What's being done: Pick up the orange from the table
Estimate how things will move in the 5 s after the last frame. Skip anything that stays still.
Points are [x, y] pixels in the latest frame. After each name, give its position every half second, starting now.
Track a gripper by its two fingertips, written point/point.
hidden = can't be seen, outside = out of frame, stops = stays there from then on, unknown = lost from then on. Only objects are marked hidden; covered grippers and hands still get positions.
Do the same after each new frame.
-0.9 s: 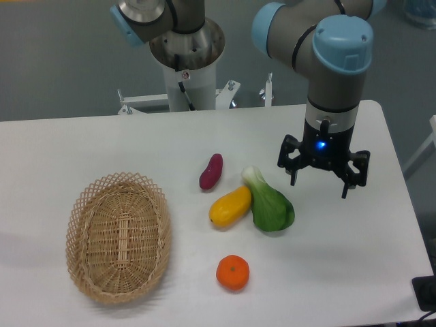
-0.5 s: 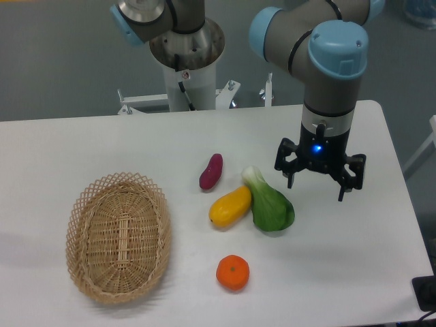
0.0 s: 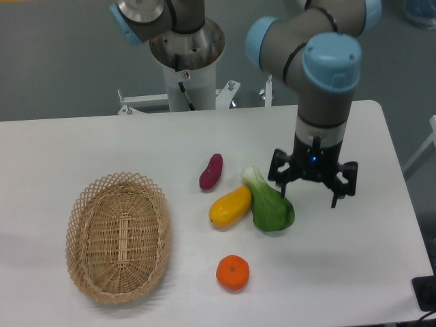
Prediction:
orange: [233, 272] [233, 272] [233, 272] [233, 272] [233, 272] [233, 272] [234, 273] [240, 270] [260, 257] [292, 211] [294, 204]
gripper: [331, 203]/[285, 194] [293, 236]/[251, 232] [266, 255]/[226, 253] [263, 265]/[224, 268] [255, 271]/[216, 276] [252, 272]/[214, 276] [252, 274]/[216, 277] [249, 274]/[223, 277] [273, 262]/[244, 261] [309, 214]/[279, 209] [309, 209]/[279, 204]

